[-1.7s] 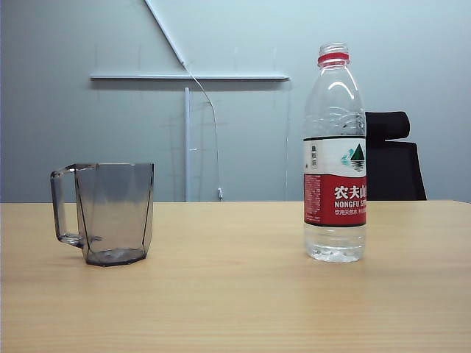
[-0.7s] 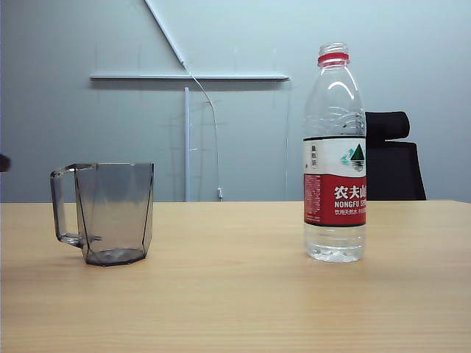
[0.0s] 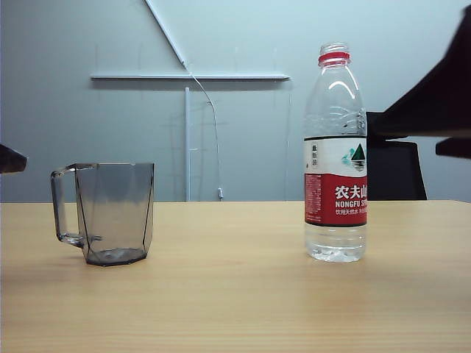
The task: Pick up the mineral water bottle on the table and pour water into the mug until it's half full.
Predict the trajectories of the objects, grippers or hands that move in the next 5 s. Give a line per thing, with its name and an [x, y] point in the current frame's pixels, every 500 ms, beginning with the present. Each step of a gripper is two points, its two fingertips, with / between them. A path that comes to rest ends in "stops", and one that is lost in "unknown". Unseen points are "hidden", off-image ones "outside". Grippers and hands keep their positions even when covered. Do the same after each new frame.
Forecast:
clear water bottle with red label: [335, 155] [333, 155] [330, 155] [326, 155] [327, 155] [327, 154] [267, 137] [225, 130] [218, 139] [213, 141] [212, 140]
robot's left gripper: [29, 171]/[29, 171] [29, 171]/[29, 171] [29, 170]/[29, 170] [29, 170]/[29, 170] [29, 170]/[29, 170] [19, 158]/[19, 158] outside outside stops
robot's right gripper: [381, 119]/[445, 142] [350, 150]/[410, 161] [300, 170]/[354, 179] [299, 176]/[354, 183] [296, 174]/[338, 179] [300, 174]/[333, 177] [237, 166]/[264, 153] [219, 154]/[238, 132] [221, 170]/[232, 142] [222, 174]/[226, 142] [224, 165]/[225, 133]

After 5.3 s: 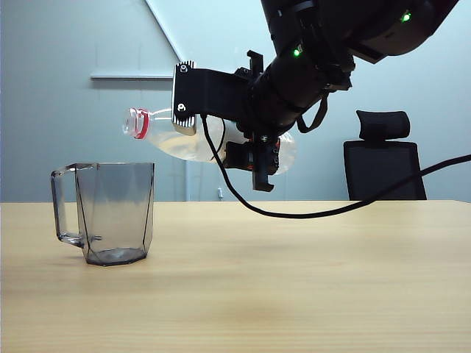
robot's right gripper: [225, 166]/[225, 133] [228, 163]/[227, 130] [231, 162]/[229, 129] [228, 158]/[226, 125] [229, 158]/[226, 125] [230, 157]/[226, 125] [232, 157]/[228, 125] [232, 156]/[228, 124] [232, 157]/[229, 126] [230, 162]/[229, 131] [229, 174]/[233, 144]

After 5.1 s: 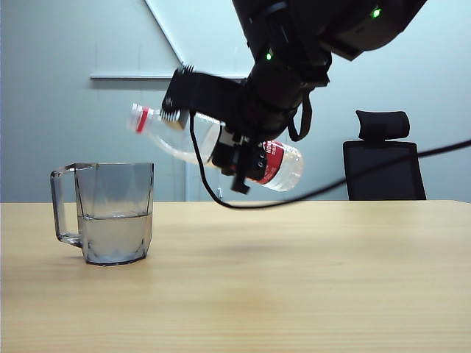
clear water bottle with red label: [219, 146] [229, 109] [271, 127] [325, 155] [334, 155] [342, 155] stops
robot's right gripper: [227, 173]/[234, 145] [223, 135]/[247, 121] [259, 139]/[290, 138] [298, 172]/[332, 175] [301, 174]/[345, 177] [308, 184]/[366, 190] [322, 160]/[382, 172] [343, 146]/[404, 170] [361, 124]/[416, 154] [420, 99]/[421, 99] [422, 89]/[423, 90]

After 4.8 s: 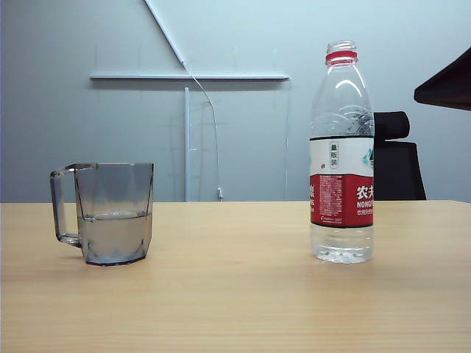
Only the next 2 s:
robot's right gripper: [422, 89]/[423, 90] [470, 66]/outside outside outside outside

